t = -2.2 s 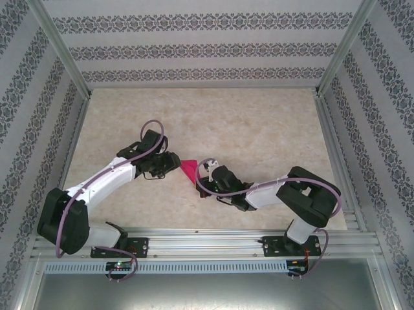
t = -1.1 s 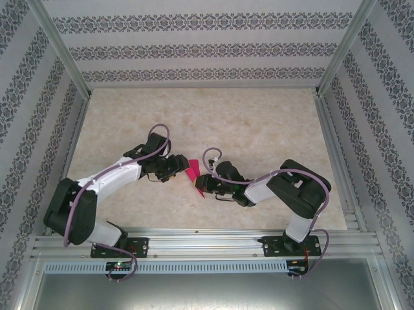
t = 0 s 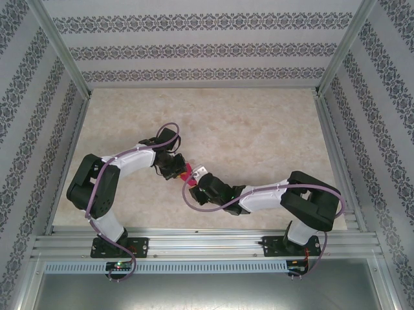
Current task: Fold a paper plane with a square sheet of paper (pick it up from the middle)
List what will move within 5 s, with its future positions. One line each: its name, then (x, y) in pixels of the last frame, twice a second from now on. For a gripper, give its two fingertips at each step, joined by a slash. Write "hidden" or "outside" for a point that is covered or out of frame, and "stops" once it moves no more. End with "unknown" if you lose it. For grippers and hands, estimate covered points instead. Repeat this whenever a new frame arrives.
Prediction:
robot's left gripper: (184, 174)/(185, 173) (185, 173)/(185, 173) (186, 173)/(186, 172) (181, 173)/(185, 170) (168, 166)/(176, 161) (170, 174)/(178, 170) (175, 175)/(182, 171) (184, 172)/(190, 169) (184, 176)/(190, 173) (186, 176)/(192, 172) (187, 174)/(192, 170)
robot's right gripper: (192, 188)/(196, 185) (189, 192)/(194, 186) (193, 190)/(195, 187) (194, 188)/(194, 188) (192, 184)/(192, 184) (189, 189)/(189, 189) (187, 186)/(187, 186) (187, 186)/(187, 186) (186, 186)/(186, 186) (186, 185)/(186, 185) (188, 184)/(190, 186)

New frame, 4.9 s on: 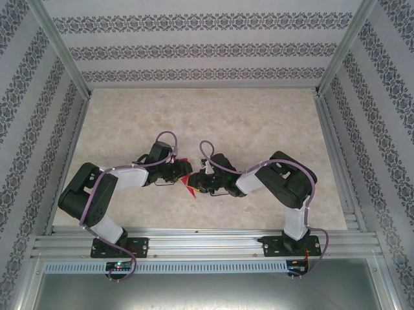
robot's right gripper: (187, 184)/(189, 185) (190, 186)/(191, 186) (188, 186)/(196, 187) (190, 187)/(198, 186) (192, 187)/(197, 186) (192, 187)/(194, 187) (192, 187)/(192, 187) (189, 186)/(189, 186) (189, 186)/(189, 187) (186, 182)/(193, 182) (188, 186)/(196, 186)

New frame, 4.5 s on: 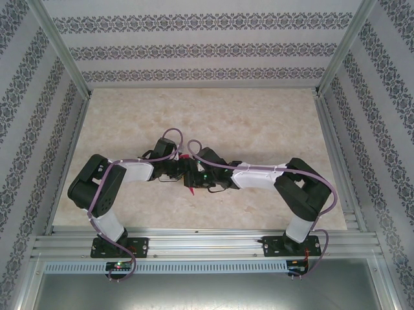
robot's right gripper: (186, 182)/(193, 182) (188, 186)/(196, 186) (189, 185)/(195, 184) (191, 185)/(194, 185) (192, 185)/(194, 185) (192, 184)/(193, 184) (187, 186)/(187, 186) (190, 186)/(190, 186) (192, 191)/(193, 191) (189, 183)/(190, 184) (190, 184)/(191, 185)

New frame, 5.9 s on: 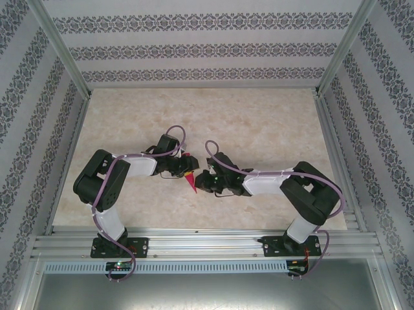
robot's left gripper: (193, 171)/(199, 168) (193, 171)/(199, 168) (192, 162)/(200, 158) (187, 170)/(194, 168) (188, 170)/(194, 168) (185, 163)/(191, 160) (179, 157)/(185, 154) (171, 148)/(177, 144) (185, 163)/(191, 160) (190, 169)/(196, 166) (191, 168)/(196, 166)

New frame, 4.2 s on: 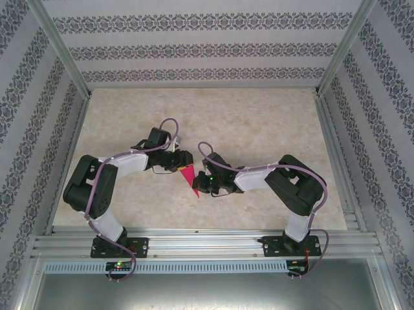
robot's left gripper: (188, 165)/(194, 163) (191, 168)/(196, 166) (191, 168)/(196, 166) (191, 169)/(196, 166) (191, 169)/(196, 166) (191, 169)/(196, 166) (191, 169)/(197, 166) (192, 169)/(197, 166) (192, 169)/(197, 166) (191, 172)/(197, 169) (192, 176)/(197, 173)
robot's right gripper: (194, 188)/(194, 188) (194, 188)/(194, 188) (188, 187)/(188, 187) (192, 192)/(192, 192) (198, 196)/(198, 196) (191, 183)/(191, 183) (193, 187)/(194, 188) (204, 195)/(206, 196) (191, 183)/(192, 183) (191, 188)/(192, 189) (195, 193)/(196, 193)

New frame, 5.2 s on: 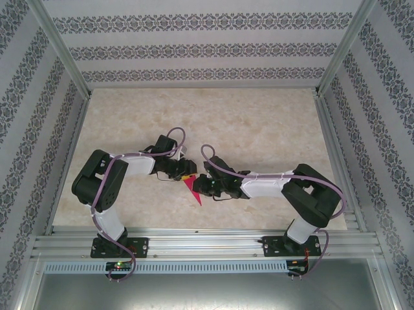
robot's left gripper: (192, 176)/(197, 173) (191, 176)/(197, 173) (191, 176)/(197, 173) (189, 173)/(196, 171) (189, 173)/(196, 171) (189, 174)/(196, 171) (189, 173)/(196, 171) (188, 164)/(196, 161) (180, 169)/(187, 165) (167, 157)/(174, 152) (162, 155)/(171, 150)
robot's right gripper: (194, 189)/(195, 189) (193, 187)/(195, 188) (196, 183)/(197, 184) (196, 184)/(197, 185) (184, 186)/(185, 186) (187, 189)/(189, 190) (189, 189)/(189, 189) (188, 189)/(188, 189) (188, 189)/(188, 189) (188, 189)/(188, 189) (182, 187)/(182, 187)

